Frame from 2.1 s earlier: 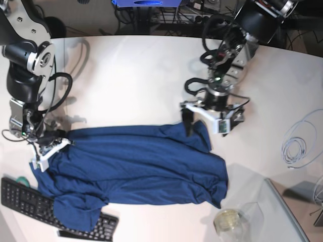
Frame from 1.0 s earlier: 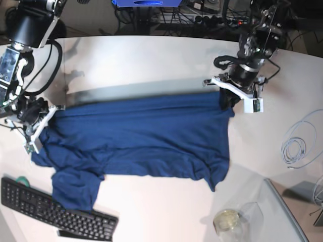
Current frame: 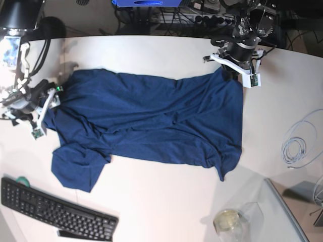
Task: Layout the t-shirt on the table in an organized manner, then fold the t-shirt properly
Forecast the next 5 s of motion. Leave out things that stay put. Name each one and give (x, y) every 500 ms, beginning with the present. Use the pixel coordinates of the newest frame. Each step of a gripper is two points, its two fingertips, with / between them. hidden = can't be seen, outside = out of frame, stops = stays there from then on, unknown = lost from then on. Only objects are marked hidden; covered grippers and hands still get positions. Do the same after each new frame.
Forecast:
blue t-shirt: (145, 122) (143, 122) (137, 123) (136, 123) (136, 123) (136, 123) (136, 119) (140, 121) stops
robot's left gripper: (227, 78)/(226, 79) (229, 80)/(227, 80) (229, 81)/(228, 81) (229, 83)/(228, 83) (231, 87)/(229, 87) (232, 87)/(230, 88) (230, 96)/(228, 96) (230, 124)/(226, 124) (239, 111)/(235, 112) (285, 99)/(282, 100) (286, 96)/(283, 97)
robot's right gripper: (54, 113)/(33, 121) (61, 116)/(53, 119) (37, 167)/(36, 167) (44, 179)/(32, 182) (59, 104)/(48, 105) (61, 97)/(57, 97) (32, 100)/(32, 100) (76, 157)/(76, 157) (89, 163)/(66, 169) (77, 136)/(56, 138) (42, 139)/(41, 139)

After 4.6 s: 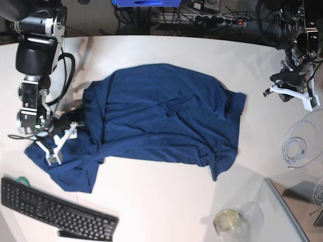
blue t-shirt: (142, 122) (141, 122) (139, 121) (137, 121) (136, 120) (136, 121) (135, 121) (130, 118) (137, 126) stops
robot's left gripper: (287, 96)/(284, 98) (285, 96)/(282, 97) (282, 94)/(279, 96) (287, 92)/(285, 94) (286, 92)/(283, 93) (286, 92)/(283, 93) (286, 91)/(283, 93) (266, 101)/(263, 103) (275, 96)/(272, 97) (312, 85)/(309, 87) (309, 85)/(306, 87)
robot's right gripper: (74, 137)/(57, 139) (38, 138)/(38, 139) (39, 122)/(15, 125) (88, 95)/(68, 102) (78, 99)/(78, 99) (86, 98)/(70, 104) (77, 99)/(76, 100) (69, 98)/(68, 99) (134, 147)/(128, 151) (124, 107)/(107, 120) (125, 94)/(117, 100)

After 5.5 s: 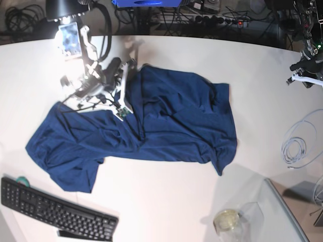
blue t-shirt: (139, 127) (131, 123) (130, 122) (126, 121) (123, 119) (123, 117) (125, 117) (130, 115) (144, 112) (146, 113) (148, 117)
robot's left gripper: (309, 82)/(307, 84) (298, 88)/(295, 89) (219, 115)/(216, 116) (220, 123)/(213, 124) (232, 130)/(225, 130) (225, 146)/(217, 146) (175, 109)/(167, 108) (180, 92)/(173, 89) (212, 95)/(205, 94) (217, 105)/(210, 103) (258, 99)/(250, 99)
robot's right gripper: (120, 91)/(120, 92) (93, 83)/(92, 84) (90, 79)/(89, 80) (76, 76)/(76, 76) (39, 76)/(38, 77) (30, 88)/(29, 88) (32, 82)/(20, 84) (60, 70)/(42, 68) (71, 78)/(61, 75) (31, 76)/(30, 76) (78, 128)/(77, 129)

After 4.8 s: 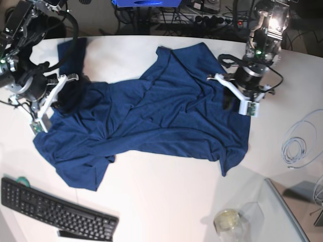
blue t-shirt: (146, 115) (151, 119) (153, 120) (152, 119) (152, 118) (151, 118) (151, 118) (151, 117) (151, 118) (142, 122) (139, 122)
robot's left gripper: (233, 109)/(225, 108) (269, 84)/(261, 84) (260, 83)/(252, 82) (246, 80)/(238, 79) (257, 65)/(250, 64) (208, 49)/(199, 47) (239, 55)/(219, 56) (214, 65)/(197, 65) (238, 78)/(237, 78) (254, 86)/(253, 86) (240, 97)/(222, 98)
robot's right gripper: (62, 107)/(61, 107) (109, 155)/(108, 156) (122, 147)/(100, 159) (81, 112)/(64, 107) (67, 109)/(66, 108) (55, 110)/(54, 110) (60, 110)/(40, 107) (66, 106)/(49, 101) (50, 110)/(48, 110) (42, 100)/(41, 100) (41, 100)/(41, 100)

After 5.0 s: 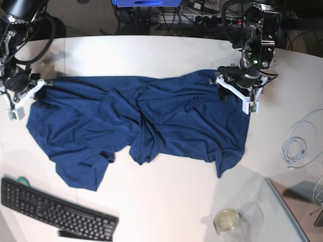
blue t-shirt: (139, 122) (140, 122) (140, 122) (140, 122) (140, 122) (140, 122) (140, 121) (140, 121) (140, 128) (139, 150) (130, 177)
robot's left gripper: (240, 97)/(222, 98) (280, 79)/(259, 85) (266, 76)/(247, 83) (266, 79)/(251, 88) (260, 83)/(247, 93) (255, 85)/(250, 89) (251, 87)/(251, 88) (261, 95)/(261, 95) (287, 109)/(286, 110) (275, 179)/(274, 180) outside
robot's right gripper: (41, 100)/(41, 100) (41, 100)/(41, 100) (41, 100)/(41, 100) (41, 100)/(41, 100) (44, 95)/(43, 95) (44, 95)/(43, 95) (44, 95)/(43, 95) (43, 91)/(43, 91) (31, 96)/(30, 96) (14, 170)/(13, 170) (7, 231)/(7, 231)

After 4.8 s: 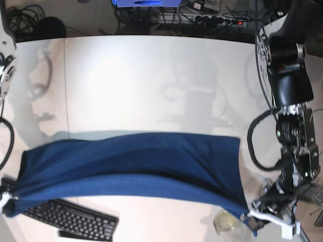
blue t-shirt: (134, 170) (125, 188) (117, 206) (117, 170) (118, 143) (119, 133) (120, 123) (120, 116) (118, 114) stops
robot's left gripper: (254, 225)/(254, 225) outside outside (231, 142)/(230, 142) (245, 108)/(245, 109) (246, 86)/(246, 86) (250, 69)/(249, 69) (248, 69)/(247, 69) (248, 67)/(245, 69) (267, 81)/(251, 91) (222, 135)/(222, 135)
robot's right gripper: (12, 212)/(11, 211) outside outside (20, 119)/(20, 119) (12, 95)/(11, 95) (12, 84)/(11, 84) (9, 77)/(8, 77) (6, 71)/(6, 71) (6, 71)/(6, 70) (6, 72)/(6, 72) outside

